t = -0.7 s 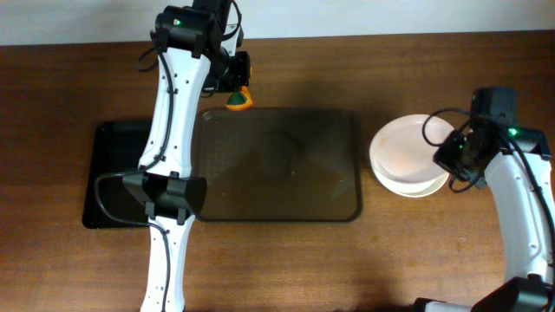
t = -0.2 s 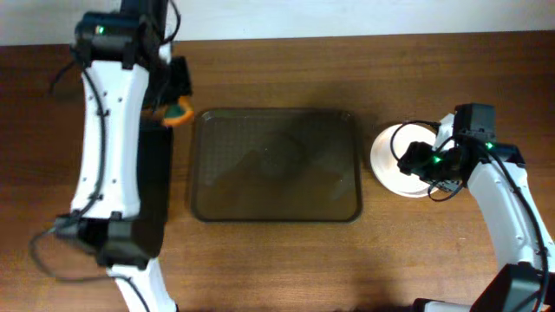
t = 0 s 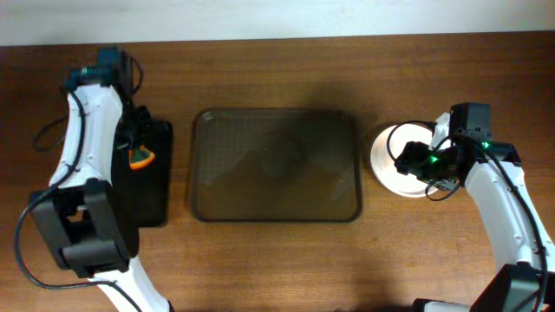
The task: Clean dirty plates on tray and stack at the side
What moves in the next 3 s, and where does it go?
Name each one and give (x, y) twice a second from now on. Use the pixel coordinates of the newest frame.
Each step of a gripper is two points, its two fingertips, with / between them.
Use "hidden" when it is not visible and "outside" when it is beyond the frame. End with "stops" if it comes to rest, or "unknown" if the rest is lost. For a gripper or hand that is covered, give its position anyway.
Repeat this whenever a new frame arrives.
green and orange sponge: (140, 156) (146, 172) stops
robot's left gripper: (138, 145)/(138, 145) (115, 170)/(156, 155) (88, 143)/(135, 123) (88, 144)/(135, 124) (88, 144)/(135, 124) (122, 199)/(167, 187) (124, 206)/(169, 194)
robot's right gripper: (396, 162)/(419, 172) (425, 144)/(456, 152) (473, 218)/(541, 231) (391, 186)/(437, 181) (385, 192)/(428, 188) stops

